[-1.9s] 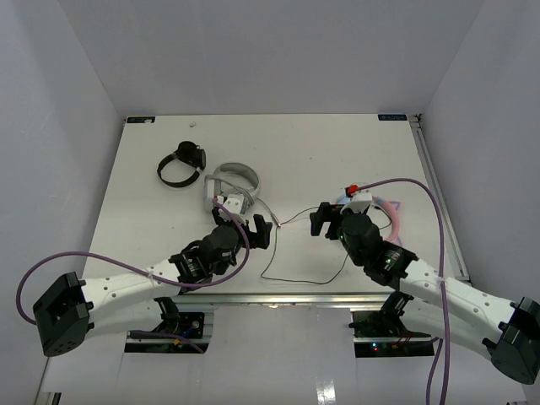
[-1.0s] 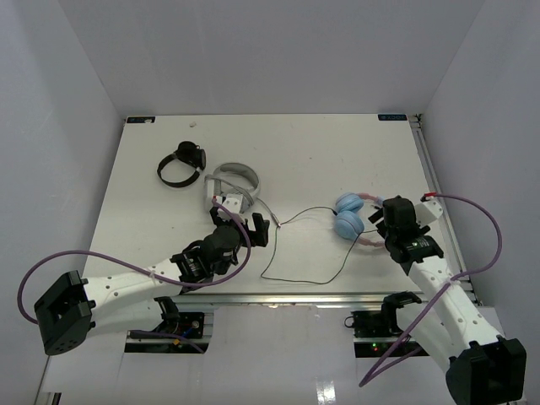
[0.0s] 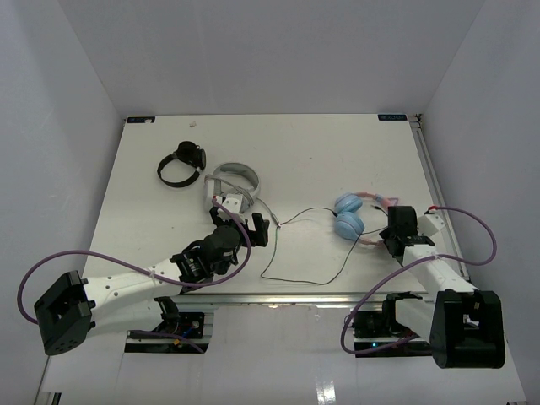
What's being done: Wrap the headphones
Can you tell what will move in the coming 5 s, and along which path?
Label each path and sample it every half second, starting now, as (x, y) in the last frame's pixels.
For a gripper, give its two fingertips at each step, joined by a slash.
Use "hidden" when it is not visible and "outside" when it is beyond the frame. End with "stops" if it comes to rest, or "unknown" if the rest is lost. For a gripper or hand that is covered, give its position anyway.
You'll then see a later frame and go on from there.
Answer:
pink and blue cat-ear headphones: (364, 219) (352, 181) (353, 158) (360, 157) (362, 157) (360, 157) (354, 155) (348, 165) (312, 183) (297, 220) (296, 229)
robot's left gripper: (241, 216)/(268, 221) (254, 206)/(279, 211) (279, 165)/(307, 178) (274, 191)/(299, 204) (262, 213)/(286, 224) (261, 217)/(285, 227) (262, 219)/(285, 229) (261, 216)/(284, 226) (280, 165)/(308, 176) (273, 174)/(295, 189) (266, 193)/(283, 206)
robot's right gripper: (391, 236)/(401, 248) (386, 196)/(400, 203) (353, 168)/(353, 168) (372, 169)/(386, 176) (373, 160)/(383, 171) (371, 164)/(380, 176) (372, 170)/(373, 173) (368, 172)/(369, 173) (338, 162)/(340, 162) (308, 204)/(310, 204) (309, 207)/(310, 206)

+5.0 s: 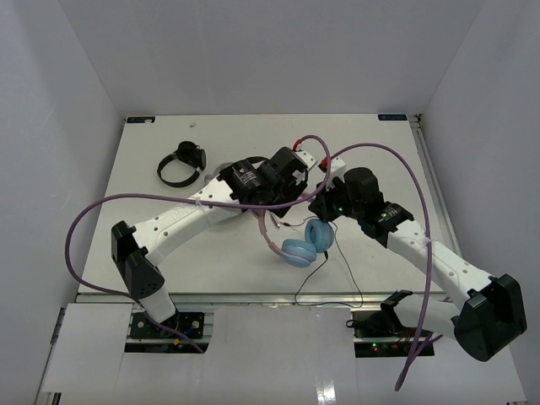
pink and blue cat-ear headphones: (296, 230) (297, 231) (299, 231) (273, 178) (271, 154) (270, 178) (272, 182) (272, 181) (253, 174) (254, 172) (259, 171)
robot's left gripper: (266, 193)/(283, 206) (271, 199)/(280, 207) (274, 203)/(277, 206) (241, 178)/(245, 180) (230, 142)/(234, 143) (234, 165)/(239, 166) (243, 168)/(247, 169) (240, 165)/(245, 167) (212, 164)/(216, 165) (214, 162)/(219, 163) (221, 161)/(225, 162)
robot's right gripper: (309, 207)/(310, 206) (309, 209)/(310, 209) (306, 209)/(313, 204) (312, 177)/(338, 166) (323, 182)/(342, 173) (323, 175)/(340, 165) (309, 187)/(322, 176) (320, 174)/(320, 174) (401, 180)/(401, 180) (380, 192)/(391, 199) (353, 173)/(371, 170)

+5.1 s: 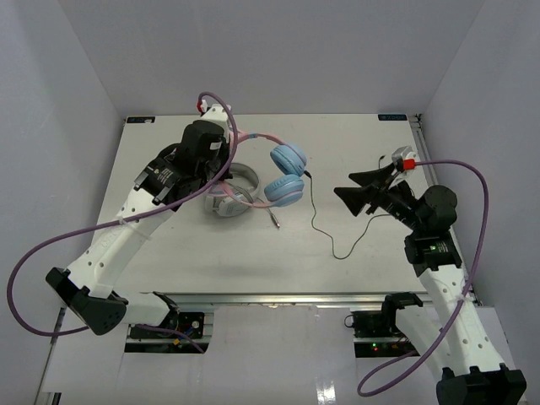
pink and blue cat-ear headphones: (260, 171) (265, 174) (266, 175) (265, 176) (263, 177) (267, 189) (277, 216) (281, 226) (281, 229) (272, 216) (269, 210)
robot's left gripper: (225, 161)/(229, 162) (231, 164)/(235, 165) (233, 165)/(238, 165) (229, 164)/(233, 164) (229, 165)/(233, 166) (238, 169)/(242, 170) (264, 199)/(266, 202) (264, 214)/(266, 216) (256, 218)/(259, 220) (239, 205)/(243, 206) (236, 202)/(239, 202)
robot's right gripper: (335, 187)/(349, 175) (307, 221)/(313, 200) (301, 228)/(305, 215) (302, 229)/(302, 229) (302, 231)/(302, 231) (298, 230)/(298, 230) (290, 215)/(290, 215) (293, 172)/(293, 172) (297, 178)/(297, 178) (282, 195)/(282, 195) (269, 210)/(269, 210)

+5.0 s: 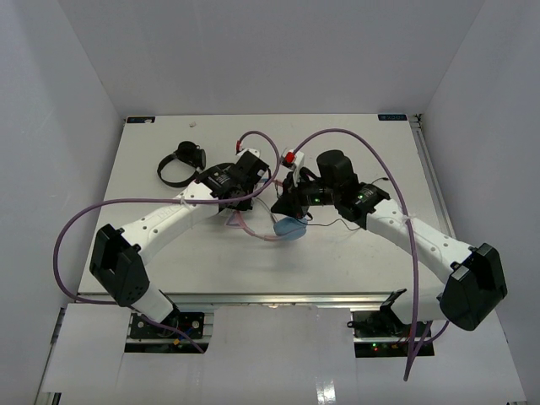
pink and blue cat-ear headphones: (269, 210) (266, 202) (263, 194) (262, 187) (260, 182) (259, 177) (259, 176) (259, 175) (260, 186) (260, 197) (259, 203)
robot's left gripper: (236, 202)/(239, 202) (230, 198)/(234, 198) (228, 194)/(232, 194) (225, 192)/(229, 191) (222, 190)/(225, 189) (221, 188)/(225, 186) (219, 187)/(223, 185) (219, 185)/(222, 184) (221, 183)/(224, 181) (227, 185)/(231, 184) (229, 194)/(232, 195)
robot's right gripper: (270, 210)/(270, 210) (262, 221)/(262, 221) (257, 227)/(257, 227) (254, 228)/(254, 228) (260, 236)/(261, 235) (266, 241)/(267, 239) (268, 247)/(270, 244) (276, 253)/(278, 251) (277, 252)/(278, 251) (284, 248)/(284, 248) (293, 204)/(293, 204)

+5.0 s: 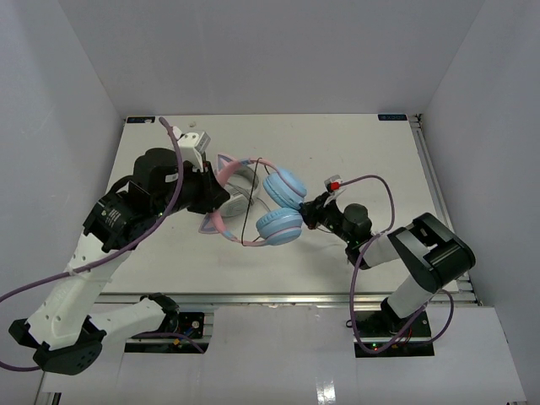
pink and blue cat-ear headphones: (258, 202) (269, 217) (264, 220) (264, 220) (263, 218) (262, 218) (256, 210) (257, 197) (258, 188) (258, 184) (259, 183)
robot's left gripper: (226, 194)/(230, 195) (249, 204)/(251, 206) (234, 207)/(237, 208) (232, 211)/(236, 212) (228, 208)/(232, 209) (227, 210)/(231, 211) (222, 209)/(226, 209) (224, 198)/(227, 198) (222, 196)/(226, 195) stops
robot's right gripper: (294, 205)/(294, 205) (287, 194)/(287, 194) (317, 156)/(317, 156) (314, 146)/(314, 146) (282, 164)/(282, 164) (271, 159)/(271, 159) (268, 172)/(268, 172) (251, 213)/(251, 213) (255, 227)/(255, 227) (256, 230)/(256, 229) (256, 238)/(259, 235)

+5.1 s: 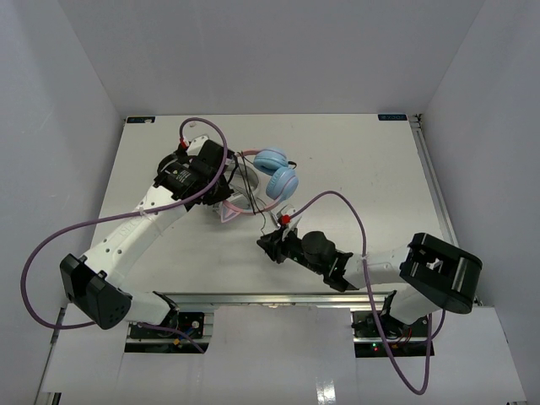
robot's left gripper: (221, 195)/(225, 193) (221, 195)/(225, 193) (222, 196)/(225, 194) (224, 196)/(228, 195) (224, 197)/(228, 195) (223, 199)/(227, 197) (224, 199)/(228, 198) (225, 199)/(229, 198) stops
robot's right gripper: (256, 241)/(260, 237) (256, 248)/(260, 244) (263, 248)/(265, 246) (274, 248)/(274, 248) (279, 269)/(286, 258) (270, 268)/(278, 251) (257, 255)/(266, 239) (255, 255)/(261, 247) (258, 254)/(264, 246) (261, 250)/(262, 249) (272, 241)/(273, 240)

